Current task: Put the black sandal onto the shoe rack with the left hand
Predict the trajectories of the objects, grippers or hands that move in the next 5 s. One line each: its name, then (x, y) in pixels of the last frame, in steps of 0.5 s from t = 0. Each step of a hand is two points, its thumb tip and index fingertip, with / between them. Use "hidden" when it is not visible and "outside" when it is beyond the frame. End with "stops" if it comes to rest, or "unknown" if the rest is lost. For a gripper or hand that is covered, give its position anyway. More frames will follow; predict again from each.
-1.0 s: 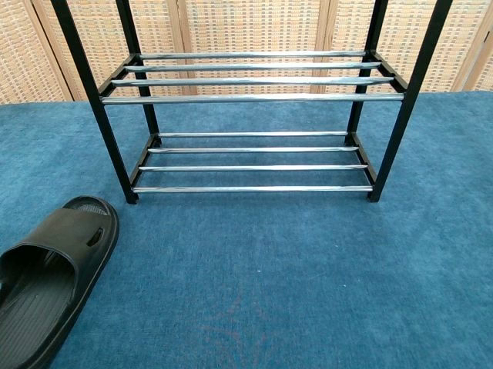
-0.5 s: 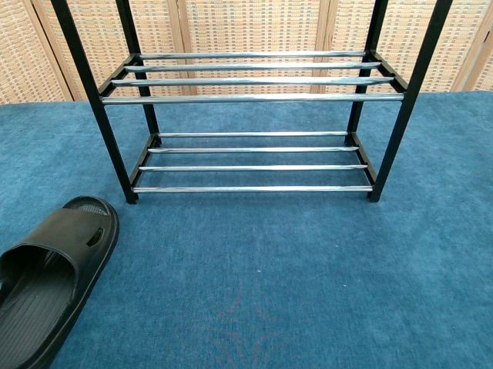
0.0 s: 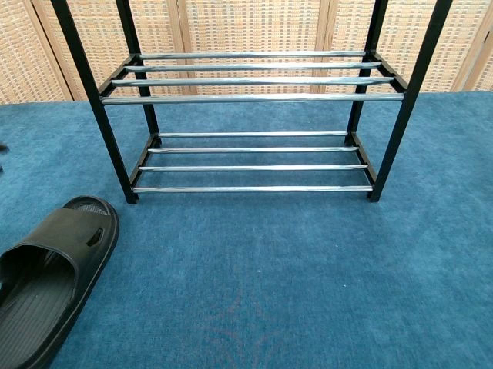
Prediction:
black sandal: (49, 284) (49, 284) (49, 281) (47, 283) (46, 282) (65, 271) (114, 258) (160, 229) (186, 183) (191, 165) (193, 155)
five-fingered robot hand: (0, 158)/(8, 147) (2, 258)/(50, 223) (16, 277)/(95, 263) (39, 285)/(109, 285) (48, 280)/(92, 281) (57, 281)/(98, 281) (104, 288)/(142, 291) (158, 260)/(193, 264) (189, 214)/(223, 216) (200, 192)/(231, 193) (201, 180)/(230, 179)

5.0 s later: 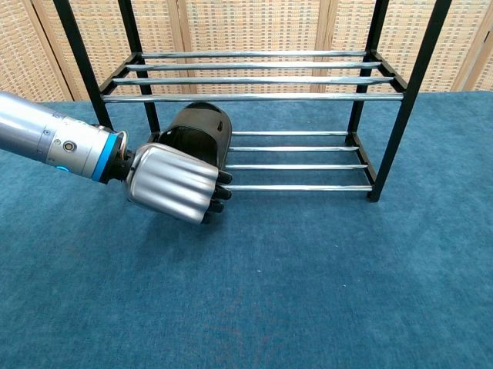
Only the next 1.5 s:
black sandal: (193, 155) (190, 157) (200, 163) (200, 163)
five-fingered robot hand: (201, 180)/(230, 179) (200, 181)/(229, 181) (193, 181)/(254, 188) (150, 177)/(230, 188)

